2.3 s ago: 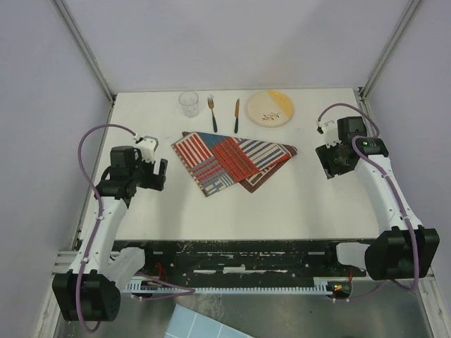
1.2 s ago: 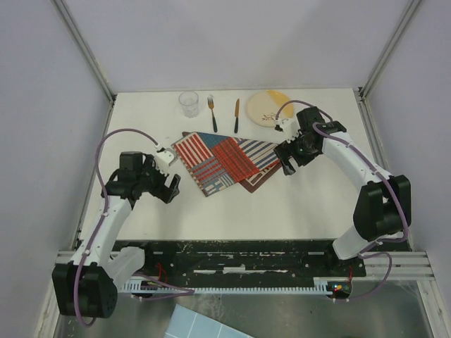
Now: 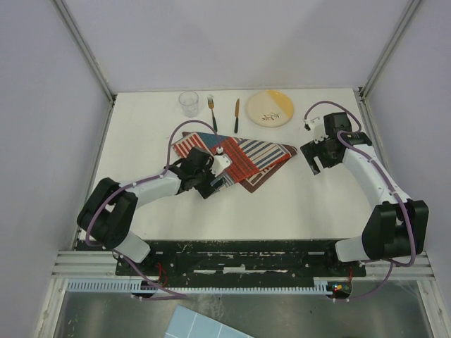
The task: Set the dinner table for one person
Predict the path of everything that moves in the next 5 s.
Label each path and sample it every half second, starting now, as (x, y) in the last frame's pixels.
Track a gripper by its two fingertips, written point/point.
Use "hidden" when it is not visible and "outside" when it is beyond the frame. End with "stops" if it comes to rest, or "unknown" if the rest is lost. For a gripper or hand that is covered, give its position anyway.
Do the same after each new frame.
patchwork placemat: (229, 161) (229, 160) (230, 160) (229, 159) (233, 158) (235, 157) (234, 156) (230, 157) (226, 159) (240, 169) (244, 179)
robot's left gripper: (200, 173)/(212, 189) (202, 180)/(214, 197) (210, 180)/(219, 192) (217, 184)/(217, 184) (208, 167)/(208, 167) (203, 158)/(203, 158) (201, 149)/(201, 149) (200, 143)/(200, 143) (197, 141)/(197, 141) (192, 147)/(192, 147) (200, 160)/(200, 160)
robot's right gripper: (315, 170)/(336, 159) (315, 174)/(336, 163) (316, 177)/(337, 166) (317, 180)/(338, 169) (312, 175)/(332, 165) (290, 167)/(308, 154) (278, 166)/(293, 152) (264, 161)/(277, 147) (260, 154)/(260, 154) (267, 161)/(267, 161) (284, 176)/(284, 176)

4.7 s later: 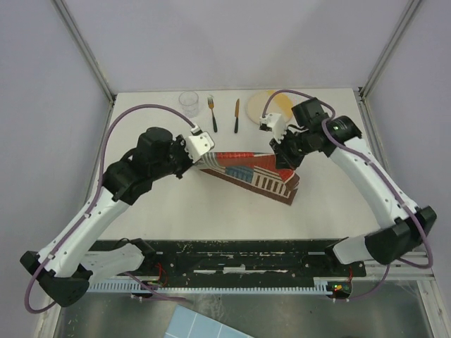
patchwork placemat: (245, 173) (244, 183) (251, 192) (244, 195) (239, 191) (238, 182) (237, 171) (241, 159) (241, 152) stops
robot's left gripper: (195, 155)/(195, 155) (200, 160)/(200, 160) (203, 175)/(203, 175) (202, 173)/(202, 173) (203, 158)/(203, 158) (203, 150)/(203, 150) (191, 138)/(193, 141) (178, 136)/(182, 140) (174, 141)/(183, 150) (186, 158)/(195, 165) (197, 167)/(206, 173)
robot's right gripper: (276, 166)/(276, 166) (286, 181)/(286, 181) (293, 190)/(293, 190) (284, 190)/(284, 190) (274, 172)/(274, 172) (273, 152)/(273, 152) (270, 146)/(270, 146) (273, 134)/(275, 133) (276, 129)/(291, 121) (301, 127)/(322, 117) (308, 139)/(328, 129)

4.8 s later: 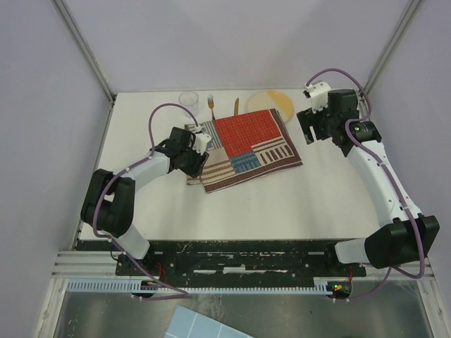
patchwork placemat: (240, 150) (240, 150) (240, 150) (240, 150) (240, 149) (239, 148) (238, 147) (232, 147) (230, 146) (227, 147) (226, 148)
robot's left gripper: (193, 166)/(201, 173) (200, 169)/(208, 174) (199, 172)/(208, 177) (200, 173)/(208, 176) (203, 174)/(203, 174) (199, 170)/(199, 170) (194, 161)/(194, 161) (185, 155)/(185, 155) (182, 152)/(182, 152) (178, 156)/(178, 156) (167, 153)/(175, 156)
robot's right gripper: (307, 132)/(327, 122) (308, 140)/(329, 130) (308, 140)/(329, 131) (308, 143)/(329, 134) (309, 143)/(329, 135) stops

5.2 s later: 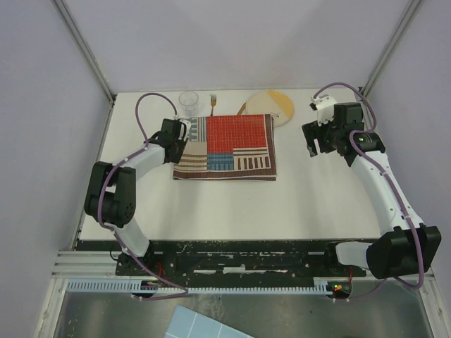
robot's left gripper: (167, 154)/(174, 157) (168, 154)/(177, 155) (186, 162)/(193, 163) (181, 158)/(189, 159) (176, 165)/(184, 166) (174, 163)/(182, 164) (171, 162)/(180, 163) (174, 162)/(182, 162) (182, 162)/(182, 162) (185, 159)/(185, 159) (183, 147)/(183, 147)

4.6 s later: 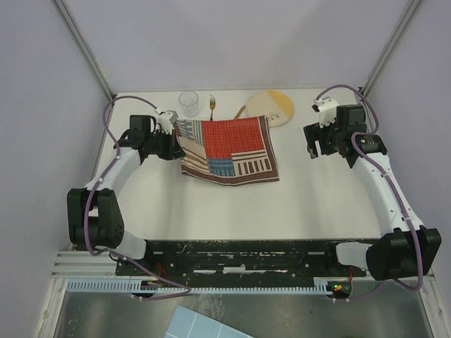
patchwork placemat: (227, 151) (220, 153) (214, 154) (219, 144) (222, 136) (225, 134) (227, 134) (225, 147) (222, 156) (217, 158) (212, 160)
gold knife with dark handle: (235, 119) (228, 123) (221, 127) (221, 128) (221, 128) hidden hidden hidden hidden hidden hidden
robot's left gripper: (184, 154)/(184, 154) (183, 141)/(183, 141) (185, 122)/(185, 122) (205, 106)/(205, 106) (219, 100)/(219, 100) (221, 101)/(221, 101) (233, 80)/(233, 80) (233, 92)/(233, 92) (215, 104)/(215, 104) (205, 126)/(205, 126) (206, 143)/(206, 143)
robot's right gripper: (309, 149)/(329, 141) (306, 151)/(326, 143) (305, 155)/(324, 148) (301, 158)/(320, 151) (296, 159)/(313, 152) (280, 162)/(296, 150) (299, 156)/(319, 147) (301, 158)/(322, 150) (297, 161)/(316, 152) stops

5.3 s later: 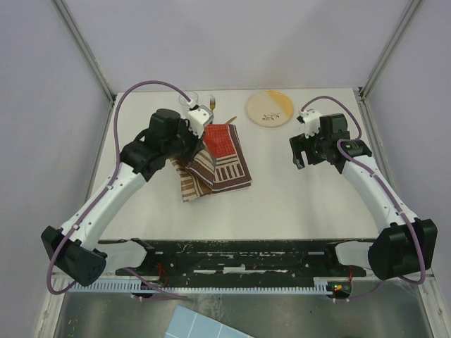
patchwork placemat: (209, 161) (209, 162) (195, 163) (193, 163) (193, 164) (192, 164) (192, 164) (192, 164) (196, 164) stops
robot's left gripper: (204, 146)/(204, 146) (195, 154)/(195, 154) (182, 168)/(188, 173) (160, 157)/(176, 165) (134, 155)/(150, 158) (141, 162)/(154, 163) (141, 172)/(154, 173) (138, 183)/(150, 181) (147, 180)/(152, 176) (149, 185)/(153, 181) (147, 186)/(151, 183)
robot's right gripper: (295, 161)/(314, 152) (295, 161)/(314, 152) (295, 161)/(313, 153) (295, 161)/(314, 152) (296, 161)/(315, 153) (297, 163)/(317, 155) (297, 164)/(316, 156) (297, 164)/(316, 156) (298, 164)/(317, 155) (296, 165)/(315, 157) (273, 149)/(286, 145)

